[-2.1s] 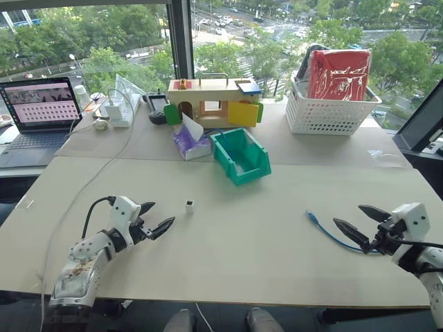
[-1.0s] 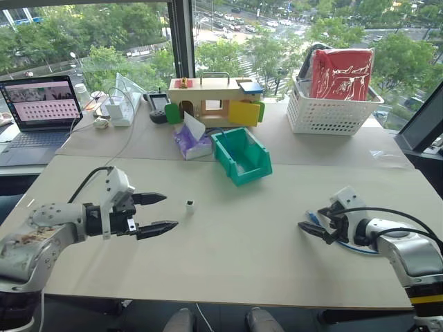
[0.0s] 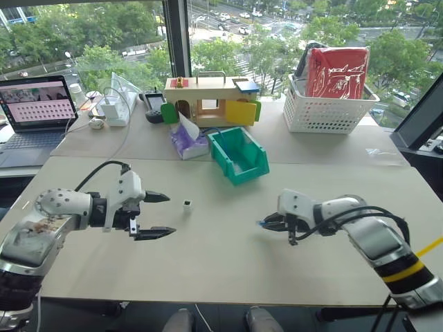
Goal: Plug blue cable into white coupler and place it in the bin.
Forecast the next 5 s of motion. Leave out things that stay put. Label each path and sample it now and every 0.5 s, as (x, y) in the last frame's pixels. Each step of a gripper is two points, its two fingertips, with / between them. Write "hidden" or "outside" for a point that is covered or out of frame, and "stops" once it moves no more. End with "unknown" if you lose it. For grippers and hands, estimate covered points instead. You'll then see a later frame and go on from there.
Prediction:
blue cable: (295, 223) (274, 220) (273, 222) (273, 222) (273, 218) (278, 202) (301, 201) (302, 205) (305, 207) (302, 201) (300, 196)
left gripper: (170, 199)/(176, 230) (192, 201)/(196, 233) (211, 207)/(215, 236) (226, 217)/(228, 239) (237, 223)/(238, 233) (247, 214)/(248, 218) (266, 216)/(266, 221) (268, 219)/(268, 224) (269, 221)/(270, 226) (220, 208)/(230, 217) (170, 194)/(190, 207)
right gripper: (261, 226)/(264, 220) (240, 235)/(241, 218) (252, 236)/(257, 213) (274, 230)/(287, 207) (284, 229)/(302, 209) (272, 229)/(284, 225) (267, 218)/(273, 217) (272, 216)/(277, 215) (277, 216)/(280, 214) (276, 209)/(280, 208) (276, 203)/(279, 201)

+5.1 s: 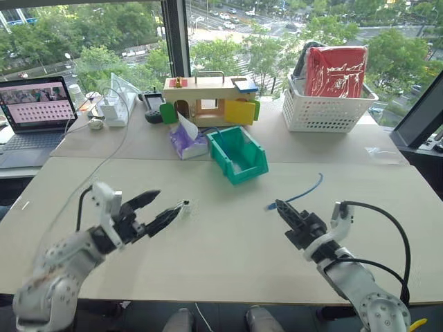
blue cable: (299, 195) (294, 191) (303, 190) (306, 187) (309, 185) (304, 191) (290, 201) (287, 203) (285, 205) (282, 204) (276, 198)
white coupler: (190, 206) (190, 206) (190, 206) (202, 207) (233, 211) (249, 224) (254, 233) stops
left gripper: (161, 191)/(182, 205) (166, 209)/(192, 216) (179, 205)/(200, 207) (201, 204)/(211, 207) (235, 209)/(239, 218) (252, 223)/(254, 232) (257, 232)/(259, 241) stops
right gripper: (276, 201)/(279, 200) (270, 207)/(274, 206) (276, 209)/(281, 207) (278, 209)/(282, 208) (280, 207)/(284, 206) (276, 209)/(280, 207) (266, 215)/(269, 213) (264, 217)/(268, 215) (262, 219)/(266, 216) (261, 220)/(264, 217) (257, 220)/(260, 218)

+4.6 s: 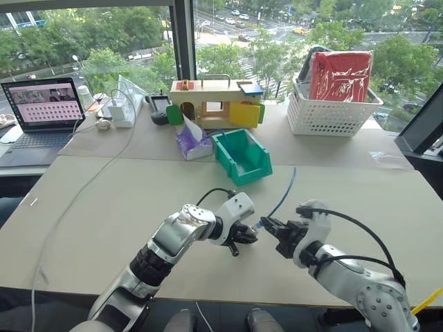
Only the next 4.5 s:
blue cable: (281, 202) (275, 197) (276, 201) (274, 202) (273, 203) (280, 209) (321, 163) (291, 135) (243, 141) (244, 136)
white coupler: (252, 232) (253, 232) (253, 236) (254, 240) (255, 243) (261, 245) (285, 194) (269, 171) (243, 169) (249, 170)
left gripper: (255, 231)/(258, 239) (255, 231)/(258, 240) (255, 234)/(258, 243) (257, 238)/(260, 247) (258, 242)/(262, 250) (263, 243)/(267, 252) (258, 227)/(271, 246) (233, 205)/(250, 224) (210, 187)/(231, 205) (179, 176)/(199, 191)
right gripper: (260, 219)/(263, 216) (256, 221)/(259, 218) (257, 223)/(260, 221) (257, 227)/(261, 225) (258, 231)/(262, 228) (264, 232)/(267, 229) (296, 181)/(300, 178) (276, 157)/(280, 154) (249, 143)/(260, 138) (299, 187)/(320, 173)

